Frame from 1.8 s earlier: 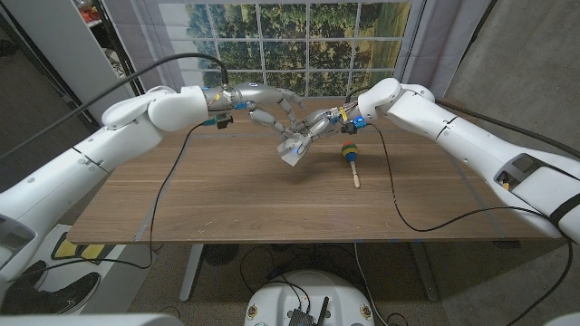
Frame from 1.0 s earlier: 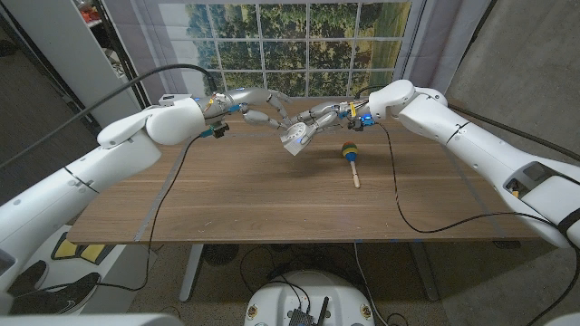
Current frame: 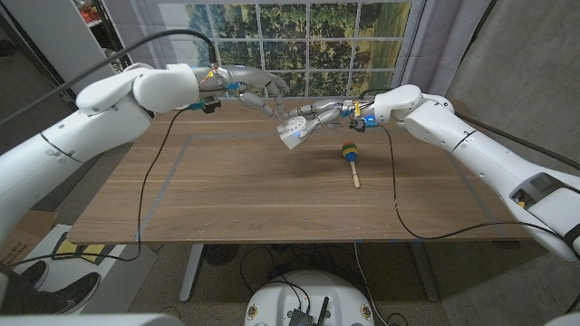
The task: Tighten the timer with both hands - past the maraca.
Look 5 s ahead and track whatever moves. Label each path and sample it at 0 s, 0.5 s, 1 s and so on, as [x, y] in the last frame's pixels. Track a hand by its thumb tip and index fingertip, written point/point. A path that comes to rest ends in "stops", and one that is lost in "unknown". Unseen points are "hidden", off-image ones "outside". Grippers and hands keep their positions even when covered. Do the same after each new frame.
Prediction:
white cube timer: [292, 134] [291, 132] [290, 129] [289, 129] [288, 129] [292, 131] [296, 131] [300, 128] [300, 126] [295, 125] [292, 125]
left hand: [275, 118]/[285, 117] [277, 117]/[287, 115] [280, 116]/[290, 112] [281, 116]/[291, 111] [281, 116]/[292, 111] [283, 118]/[293, 115] [287, 118]/[295, 116] [294, 109]/[302, 108] [292, 107]/[298, 106] [289, 110]/[296, 107] [286, 112]/[294, 108]
right hand: [300, 136]/[287, 121] [298, 133]/[286, 119] [296, 131]/[285, 117] [295, 129]/[285, 116] [295, 129]/[285, 116] [300, 128]/[291, 117] [305, 126]/[297, 118] [311, 122]/[302, 118] [312, 119]/[302, 117] [306, 119]/[297, 116] [303, 118]/[294, 116]

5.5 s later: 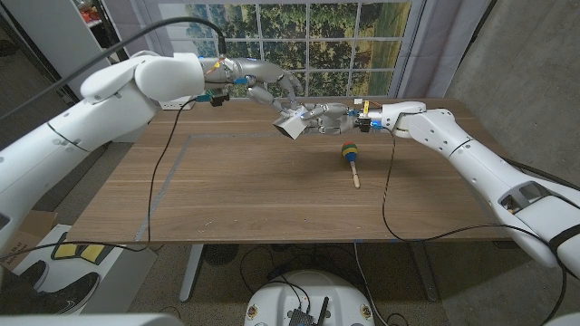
white cube timer: [292, 123] [294, 125] [295, 124] [297, 122] [298, 121] [298, 120] [298, 120] [298, 120] [298, 117] [301, 114] [304, 114]
left hand: [285, 111]/[294, 107] [285, 113]/[295, 108] [286, 114]/[295, 108] [286, 111]/[295, 106] [287, 109]/[295, 105] [288, 108]/[296, 105] [289, 107]/[297, 104] [295, 105]/[304, 105] [301, 104]/[309, 103] [301, 99]/[306, 94] [302, 94]/[303, 85]
right hand: [304, 117]/[295, 115] [304, 117]/[296, 117] [305, 115]/[298, 118] [307, 113]/[299, 117] [308, 113]/[300, 117] [309, 112]/[300, 117] [310, 112]/[301, 117] [310, 112]/[302, 118] [312, 110]/[303, 117] [315, 107]/[306, 115] [316, 107]/[307, 115]

